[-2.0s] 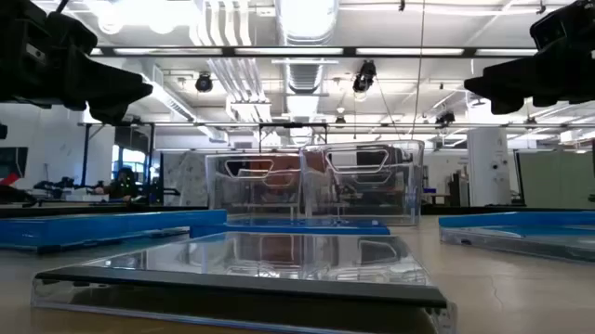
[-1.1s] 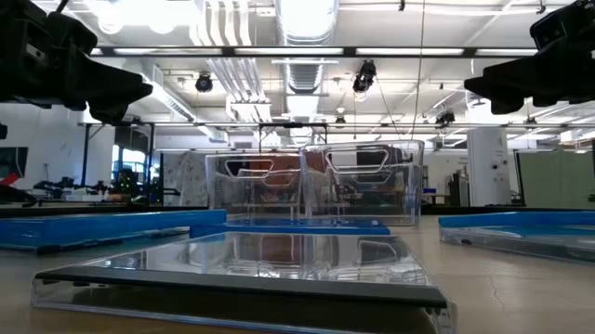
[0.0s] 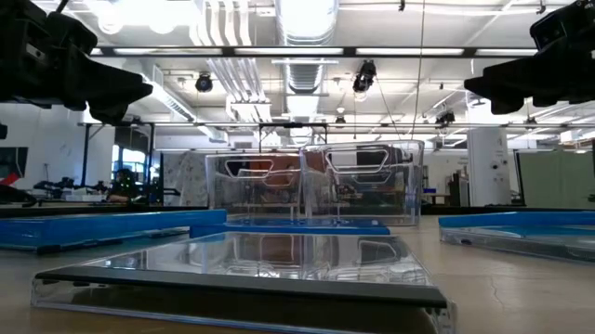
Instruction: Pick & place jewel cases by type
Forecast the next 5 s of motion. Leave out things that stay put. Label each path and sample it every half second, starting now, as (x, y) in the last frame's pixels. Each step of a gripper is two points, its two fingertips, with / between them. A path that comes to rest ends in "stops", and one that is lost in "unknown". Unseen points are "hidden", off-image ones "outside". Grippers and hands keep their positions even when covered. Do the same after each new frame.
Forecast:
clear jewel case with black tray: (265, 272) (265, 272) (265, 272) (265, 272) (265, 272) (265, 272) (265, 272) (265, 272) (265, 272) (265, 272) (238, 267)
robot's left gripper: (149, 102)/(140, 95) (149, 102)/(140, 95) (155, 49)/(148, 30) (159, 70)/(157, 55) (169, 40)/(166, 24) (219, 69)/(222, 52) (200, 135)/(197, 120) (177, 158)/(164, 141) (134, 187)/(108, 168) (64, 239)/(19, 225) (101, 268)/(64, 257)
robot's right gripper: (481, 76)/(465, 86) (477, 65)/(465, 90) (452, 51)/(449, 78) (453, 31)/(447, 57) (431, 64)/(430, 91) (471, 134)/(492, 165) (485, 171)/(521, 199) (439, 187)/(477, 217) (425, 223)/(477, 258) (373, 279)/(445, 307) (325, 289)/(395, 324)

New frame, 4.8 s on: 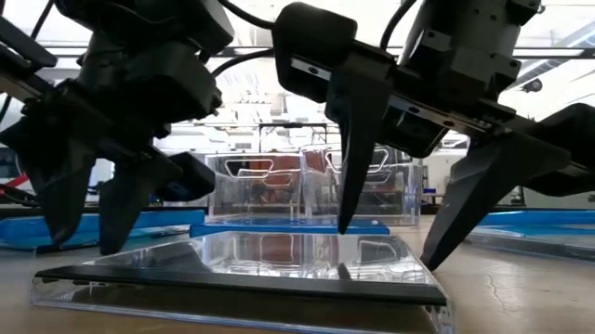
clear jewel case with black tray: (265, 272) (198, 259) (138, 223) (118, 218) (135, 276) (131, 278) (116, 232) (88, 135) (74, 128) (91, 135) (98, 102)
robot's left gripper: (104, 253)/(64, 241) (93, 280)/(58, 269) (50, 294)/(11, 284) (35, 304)/outside (10, 308)/outside (17, 299)/outside (15, 304)/outside (11, 303)/outside (24, 283)/outside (139, 243)/(112, 231) (132, 166)/(109, 151)
robot's right gripper: (349, 280)/(420, 309) (291, 237)/(349, 276) (245, 154)/(292, 197) (294, 188)/(353, 231) (251, 231)/(322, 286) (221, 227)/(279, 273) (186, 102)/(242, 164) (176, 63)/(220, 117) (171, 76)/(216, 129) (191, 106)/(221, 138) (264, 76)/(268, 79)

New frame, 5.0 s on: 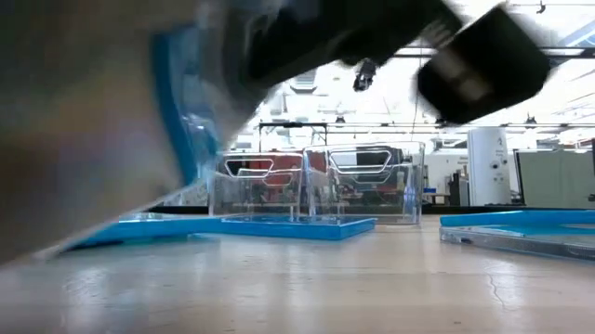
clear jewel case with black tray: (98, 102) (387, 51) (378, 113) (370, 175) (364, 216) stops
translucent blue disc case: (104, 228) (104, 228) (104, 228) (104, 228) (104, 228) (101, 229) (92, 232) (89, 234) (96, 204) (103, 173) (173, 138)
slim black jewel case: (84, 241) (84, 241) (84, 241) (84, 241) (84, 241) (82, 242) (76, 243) (75, 243) (74, 242) (76, 241) (129, 240)
robot's left gripper: (132, 166)/(109, 151) (193, 66)/(183, 47) (232, 84)/(232, 69) (208, 122)/(211, 112) (133, 190)/(136, 186) (98, 224)/(100, 216) (96, 221)/(98, 210) (90, 213)/(90, 199) (77, 214)/(74, 200) (95, 207)/(93, 192) (125, 168)/(123, 151)
robot's right gripper: (264, 76)/(268, 79) (399, 32)/(401, 33) (386, 121)/(387, 122) (378, 154)/(394, 165) (396, 99)/(416, 115) (322, 101)/(355, 138) (145, 194)/(179, 246) (161, 225)/(198, 261) (160, 146)/(192, 175) (146, 151)/(177, 183) (225, 126)/(226, 127)

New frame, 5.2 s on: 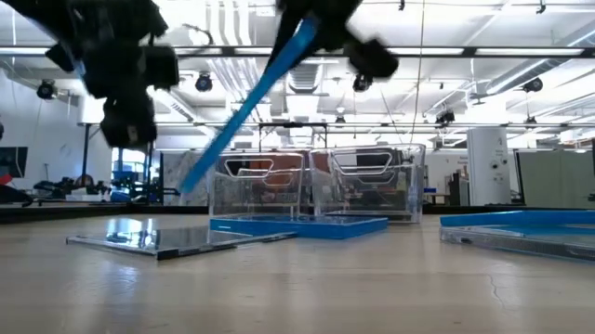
clear jewel case with black tray: (367, 215) (367, 215) (382, 216) (400, 216) (415, 216) stops
translucent blue disc case: (248, 107) (271, 127) (283, 143) (293, 157) (300, 172) (296, 186) (291, 205) (289, 213) stops
clear plastic bin: (258, 187) (258, 187) (267, 187) (279, 187) (289, 186) stops
clear plastic bin: (367, 184) (367, 184) (382, 184) (400, 184) (415, 184) stops
translucent blue disc case: (532, 221) (532, 221) (541, 221) (552, 221) (561, 222) stops
robot's left gripper: (153, 120)/(150, 101) (183, 111)/(183, 95) (194, 121)/(200, 107) (198, 126)/(206, 113) (198, 126)/(205, 114) (198, 126)/(205, 115) (195, 129)/(201, 118) (188, 131)/(193, 118) (193, 153)/(195, 139) (203, 192)/(205, 179) (221, 189)/(225, 176)
robot's right gripper: (272, 78)/(272, 78) (282, 94)/(282, 94) (289, 124)/(289, 124) (293, 142)/(293, 142) (293, 146)/(296, 152) (294, 134)/(306, 131) (321, 155)/(336, 155) (307, 137)/(322, 141) (314, 91)/(335, 102) (402, 120)/(441, 125) (359, 182)/(401, 204)

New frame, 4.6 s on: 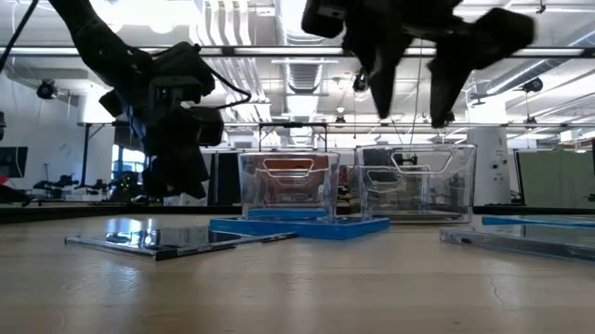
clear jewel case with black tray: (415, 216) (415, 216) (415, 216) (415, 216) (415, 216) (415, 216) (419, 216) (427, 216) (465, 215) (474, 215) (474, 215)
translucent blue disc case: (289, 213) (291, 213) (294, 213) (295, 213) (295, 213) (295, 213) (300, 214) (310, 214) (335, 214) (341, 214) (341, 214)
translucent blue disc case: (299, 225) (304, 226) (308, 226) (310, 218) (297, 194) (304, 153) (300, 110) (278, 150) (265, 156) (246, 162) (319, 86)
slim black jewel case: (177, 239) (176, 240) (175, 240) (169, 241) (147, 245) (135, 248) stops
clear plastic bin: (289, 186) (292, 186) (295, 186) (297, 186) (297, 186) (297, 186) (302, 186) (311, 186) (333, 186) (338, 186) (338, 186)
clear plastic bin: (415, 184) (415, 184) (415, 184) (415, 184) (415, 184) (415, 184) (418, 184) (425, 184) (465, 184) (474, 185) (474, 185)
robot's left gripper: (202, 193)/(205, 180) (225, 193)/(228, 180) (230, 224)/(235, 213) (238, 225)/(242, 213) (226, 222)/(230, 210) (202, 177)/(203, 163) (221, 98)/(222, 84) (214, 59)/(213, 44) (201, 68)/(199, 54) (194, 98)/(196, 90) (193, 91)/(197, 83)
robot's right gripper: (389, 120)/(434, 127) (363, 199)/(405, 222) (349, 212)/(385, 234) (324, 207)/(357, 232) (309, 183)/(333, 206) (331, 150)/(335, 154) (325, 66)/(326, 69) (277, 139)/(281, 141) (269, 129)/(277, 131) (256, 123)/(259, 124) (324, 57)/(327, 58)

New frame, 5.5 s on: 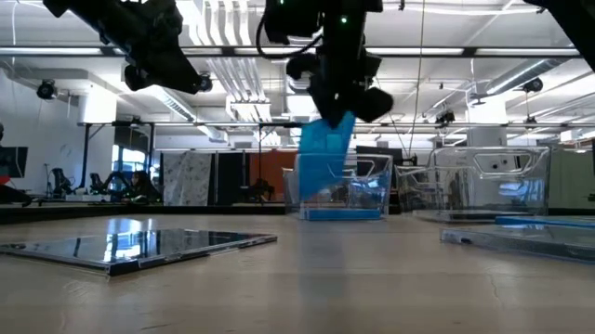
clear jewel case with black tray: (474, 215) (474, 215) (474, 215) (474, 215) (474, 215) (474, 215) (457, 215) (389, 213) stops
translucent blue disc case: (341, 214) (328, 214) (327, 214) (327, 214) (327, 214) (327, 214) (319, 214) (288, 214) stops
translucent blue disc case: (325, 154) (319, 165) (317, 184) (326, 207) (326, 207) (326, 207) (319, 207) (288, 207) stops
clear plastic bin: (338, 186) (328, 186) (327, 186) (327, 186) (327, 186) (327, 186) (320, 186) (289, 186) stops
clear plastic bin: (474, 185) (474, 185) (474, 185) (474, 185) (474, 185) (474, 185) (457, 185) (389, 186) stops
translucent blue disc case: (571, 222) (571, 222) (571, 222) (571, 222) (571, 222) (571, 222) (571, 222) (568, 222) (553, 223) (539, 223) (530, 224)
clear jewel case with black tray: (539, 242) (539, 242) (539, 242) (539, 242) (539, 242) (539, 242) (539, 242) (538, 242) (534, 244) (529, 245) (526, 246)
robot's left gripper: (197, 90)/(200, 82) (197, 90)/(200, 83) (197, 90)/(200, 83) (192, 104)/(193, 96) (197, 125)/(198, 116) (206, 112)/(207, 102) (205, 114)/(207, 103) (202, 117)/(204, 106) stops
robot's right gripper: (330, 122)/(334, 125) (322, 139)/(325, 141) (316, 142)/(334, 148) (333, 85)/(359, 96) (443, 106)/(475, 102) (404, 150)/(429, 151) (382, 188)/(404, 189) (353, 153)/(372, 157) (484, 119)/(510, 118) (498, 224)/(539, 223) (360, 180)/(388, 198)

